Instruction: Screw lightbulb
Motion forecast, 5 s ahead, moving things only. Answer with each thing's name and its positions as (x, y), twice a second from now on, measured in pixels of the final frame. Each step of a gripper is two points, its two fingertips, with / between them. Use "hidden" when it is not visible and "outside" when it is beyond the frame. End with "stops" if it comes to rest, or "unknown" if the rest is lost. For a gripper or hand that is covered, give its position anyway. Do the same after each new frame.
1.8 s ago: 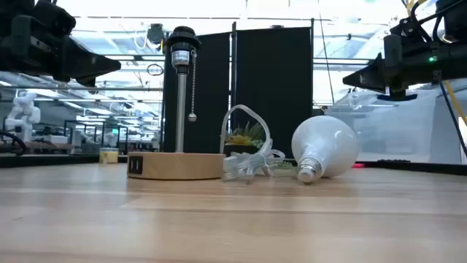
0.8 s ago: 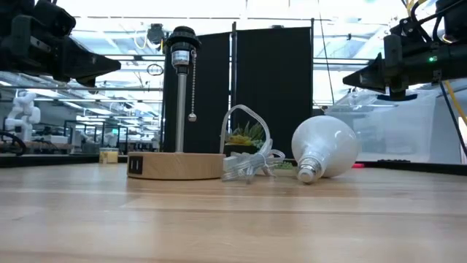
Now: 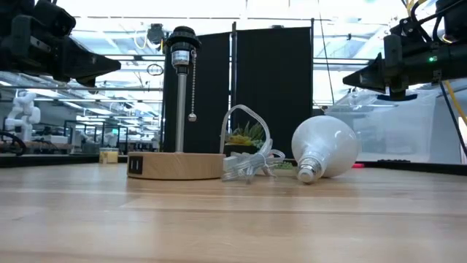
robot's left gripper: (118, 70)/(118, 70) (118, 70)/(118, 70) (118, 70)/(118, 70) (118, 70)/(118, 70) (118, 70)/(118, 70) (120, 43)/(120, 43) (120, 40)/(120, 40) (122, 45)/(121, 44) (117, 58)/(117, 57) (121, 62)/(121, 61) (123, 60)/(122, 59)
robot's right gripper: (342, 82)/(342, 82) (342, 82)/(342, 82) (342, 82)/(342, 82) (342, 82)/(342, 82) (342, 81)/(342, 81) (338, 36)/(338, 36) (319, 12)/(319, 12) (319, 24)/(317, 30) (326, 40)/(318, 59) (332, 64)/(322, 75) (334, 59)/(330, 66)

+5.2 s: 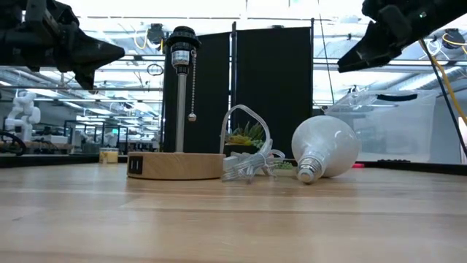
white light bulb: (325, 148) (325, 148) (325, 148) (325, 148) (325, 148) (325, 148) (325, 148) (320, 148) (311, 148) (310, 148) (320, 149)
robot's left gripper: (123, 57)/(123, 55) (124, 57)/(122, 51) (125, 61)/(120, 49) (126, 53)/(120, 42) (134, 53)/(130, 42) (143, 43)/(140, 31) (144, 47)/(142, 36) (144, 47)/(142, 35) (143, 48)/(140, 37) stops
robot's right gripper: (338, 66)/(338, 72) (362, 95)/(371, 107) (354, 96)/(359, 122) (373, 123)/(368, 137) (361, 116)/(351, 123) (377, 108)/(380, 141) (355, 129)/(371, 165) (296, 145)/(326, 176) (280, 155)/(315, 178) (292, 165)/(328, 178) (310, 171)/(342, 176)

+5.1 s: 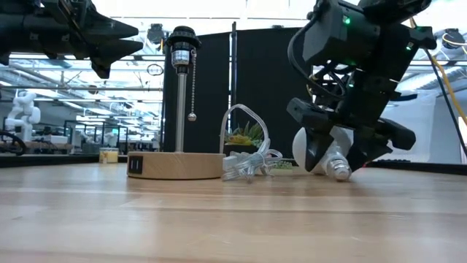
white light bulb: (322, 150) (319, 149) (298, 140) (283, 84) (268, 28) (240, 7) (201, 4) (188, 7) (186, 8) stops
robot's left gripper: (142, 48)/(137, 36) (142, 48)/(137, 36) (142, 48)/(137, 36) (142, 48)/(138, 36) (142, 45)/(138, 33) (142, 42)/(138, 30) (142, 42)/(138, 30) (142, 42)/(138, 30) (142, 42)/(138, 29) (142, 42)/(138, 29) (140, 25)/(135, 12)
robot's right gripper: (313, 172)/(345, 175) (313, 171)/(335, 174) (291, 158)/(308, 162) (278, 95)/(292, 99) (244, 8)/(256, 16) outside outside outside outside outside/(170, 4) (159, 1)/(168, 11)

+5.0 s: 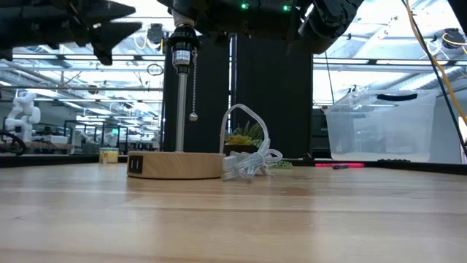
robot's left gripper: (140, 25)/(135, 12) outside outside outside outside outside outside outside outside outside outside
robot's right gripper: (159, 1)/(168, 11) (159, 2)/(168, 12) (158, 1)/(168, 12) outside/(167, 10) (156, 2)/(171, 17) outside/(185, 13) outside/(203, 8) outside outside outside/(229, 5) outside/(222, 2)

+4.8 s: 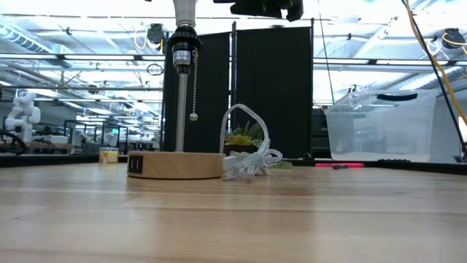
robot's right gripper: outside/(231, 10) outside/(216, 14) outside/(207, 16) outside/(207, 15) outside/(206, 15) outside/(200, 9) outside/(197, 1) outside/(199, 3) outside/(199, 4) outside/(203, 7) outside/(223, 4)

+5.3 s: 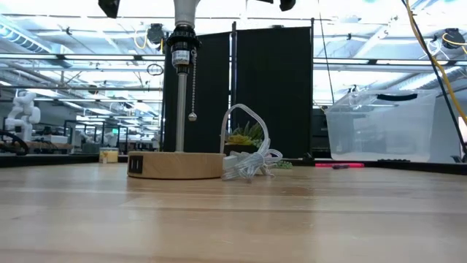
robot's left gripper: outside outside outside outside outside outside outside outside outside outside (167, 2)/(167, 2)
robot's right gripper: outside outside outside outside outside outside outside (217, 3)/(217, 3) outside outside outside

